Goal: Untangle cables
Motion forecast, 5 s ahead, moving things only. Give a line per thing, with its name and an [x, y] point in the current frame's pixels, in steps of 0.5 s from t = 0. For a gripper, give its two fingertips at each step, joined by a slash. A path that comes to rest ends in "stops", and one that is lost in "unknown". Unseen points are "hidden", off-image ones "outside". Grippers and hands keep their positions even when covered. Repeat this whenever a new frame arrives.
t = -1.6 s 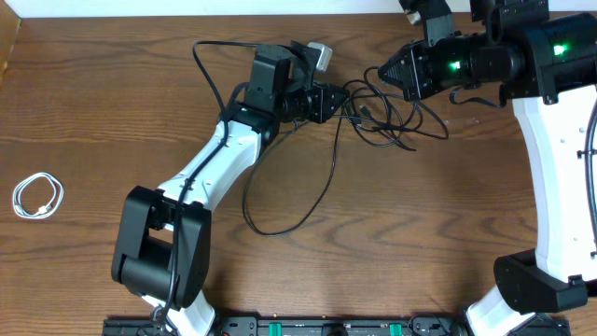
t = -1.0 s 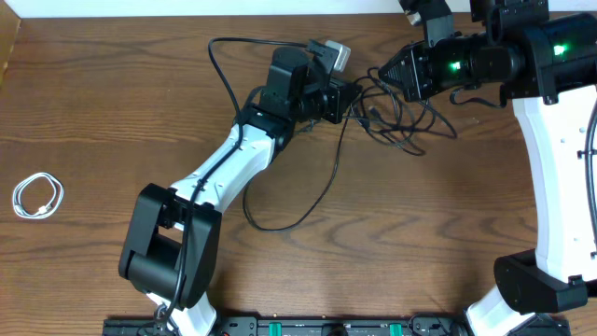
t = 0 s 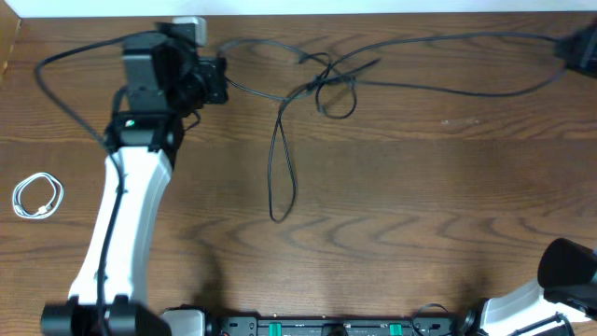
short black cable: [289, 79] [280, 79] [250, 72] [201, 62] [224, 71] [217, 73] [210, 78] [208, 76] [213, 65] [170, 59] [93, 61]
long black cable: [382, 98] [359, 139] [320, 162] [265, 168] [251, 186] [250, 186] [252, 188] [252, 189] [280, 179] [333, 150] [392, 112]
robot's left gripper: [219, 57]/[221, 58] outside outside outside outside outside outside outside outside outside outside
robot's right gripper: [567, 46]/[567, 46] [559, 88]/[559, 88] [539, 112]/[540, 113] [462, 88]/[486, 93] [393, 74]/[415, 71] [288, 73]/[311, 70] [216, 99]/[245, 99] [193, 120]/[219, 121] [269, 123]/[269, 123] [463, 48]/[463, 48] [474, 62]/[474, 62]

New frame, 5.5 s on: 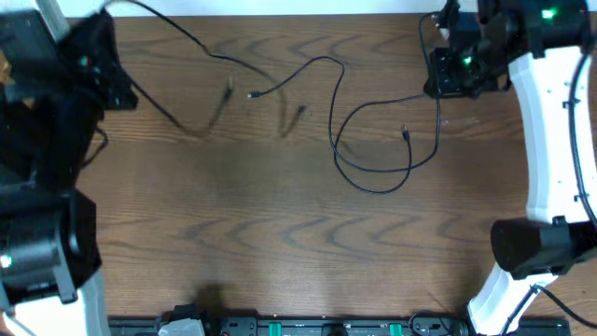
short black cable: [198, 79] [213, 126] [237, 143] [242, 162] [234, 179] [237, 180] [240, 182] [235, 184] [218, 196] [195, 214] [186, 224]
robot's left gripper: [111, 21]/[113, 21] [149, 86]/[152, 86] [201, 148]/[202, 148] [173, 184]/[182, 181] [172, 188]/[203, 177] [238, 156]/[264, 151] [253, 166]/[274, 161] [262, 166]/[263, 166] [235, 158]/[237, 158] [178, 197]/[180, 197] [166, 217]/[187, 216]
robot's right gripper: [426, 92]/[426, 92] [417, 103]/[417, 103] [416, 102]/[416, 102] [416, 102]/[417, 102] [416, 101]/[418, 101] [413, 100]/[420, 100] [404, 100]/[430, 100] stops

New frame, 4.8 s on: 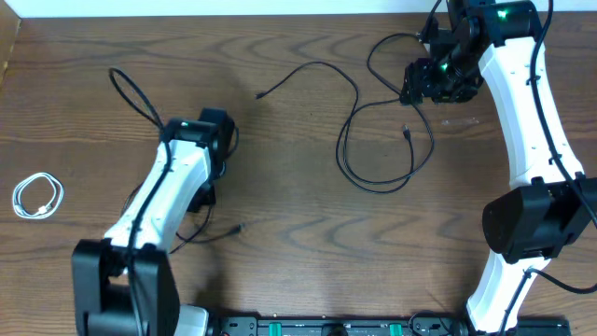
short black cable: [182, 219] [191, 231] [193, 228] [195, 225] [182, 117] [77, 78] [39, 85] [19, 103] [14, 112] [17, 109] [38, 95]
robot's left gripper: [166, 210]/[175, 210] [186, 217]/[208, 213] [198, 230]/[218, 227] [210, 219]/[212, 219] [169, 88]/[171, 88] [24, 25]/[26, 24] outside/[0, 77] outside [5, 99]/[7, 98] [1, 91]/[45, 78] [19, 74]/[63, 60]
robot's right gripper: [403, 99]/[431, 99] [402, 98]/[431, 98] [402, 96]/[430, 95] [402, 96]/[430, 95] [402, 96]/[430, 96] [400, 102]/[426, 101] [386, 111]/[413, 108] stops

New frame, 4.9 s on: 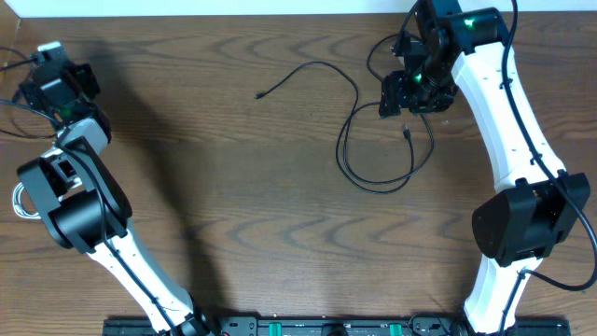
short black cable: [28, 98] [76, 84] stops
long black cable: [373, 117] [373, 117] [373, 117] [373, 117] [373, 117] [373, 117] [373, 117] [373, 117] [369, 117] [325, 129] [331, 131]
robot's left gripper: [25, 81]/[69, 68] outside/[20, 22] [8, 65]/[59, 39] [151, 95]/[193, 78] [259, 112]/[304, 112] [320, 140]/[351, 148] [324, 133]/[354, 139] [335, 140]/[357, 146] [339, 148]/[340, 149] [275, 150]/[277, 150] [307, 108]/[308, 108]
robot's right gripper: [382, 112]/[410, 110] [382, 112]/[410, 111] [382, 112]/[409, 110] [397, 104]/[428, 103] [472, 87]/[514, 96] [470, 96]/[513, 103] stops

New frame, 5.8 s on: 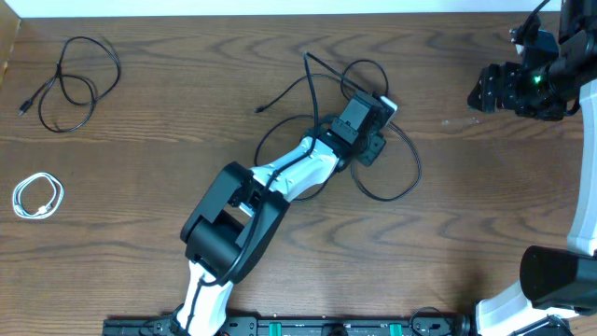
long black cable: [340, 133] [329, 134] [322, 136] [321, 138] [290, 128] [224, 107] [158, 85] [115, 112] [115, 131] [149, 130] [167, 129]
robot's left gripper: [371, 133]/[378, 138] [305, 140]/[320, 145] [298, 156]/[316, 159] [309, 168]/[311, 169] [299, 140]/[301, 140] [180, 45]/[181, 45] [76, 20]/[78, 19] outside [58, 59]/[61, 59] [137, 91]/[139, 91] [155, 109]/[182, 107]
robot's right gripper: [470, 101]/[513, 107] [470, 100]/[513, 106] [462, 112]/[503, 118] [460, 114]/[501, 120] [460, 114]/[501, 120] [460, 114]/[501, 120] [458, 113]/[499, 120] stops

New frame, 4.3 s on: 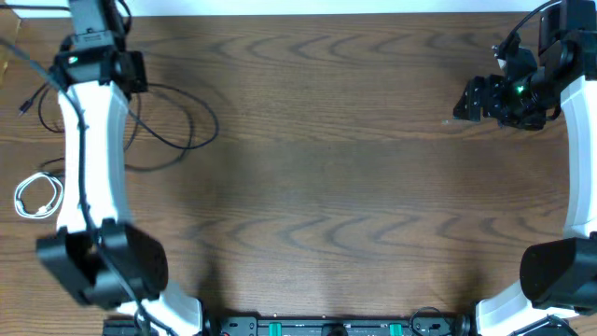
long black cable: [140, 131] [166, 129] stops
robot's left gripper: [117, 79]/[119, 79] [155, 109]/[177, 108] [138, 85]/[168, 81] [125, 74]/[160, 70] [102, 66]/[144, 60] [109, 80]/[154, 72] [113, 98]/[173, 86] stops
robot's right gripper: [456, 112]/[495, 119] [455, 112]/[495, 119] [455, 110]/[496, 117] [456, 110]/[495, 117] [459, 117]/[490, 122] [471, 116]/[511, 120] [487, 144]/[547, 144] [491, 136]/[557, 136] [490, 140]/[557, 140] [492, 152]/[559, 151] [494, 108]/[566, 97]

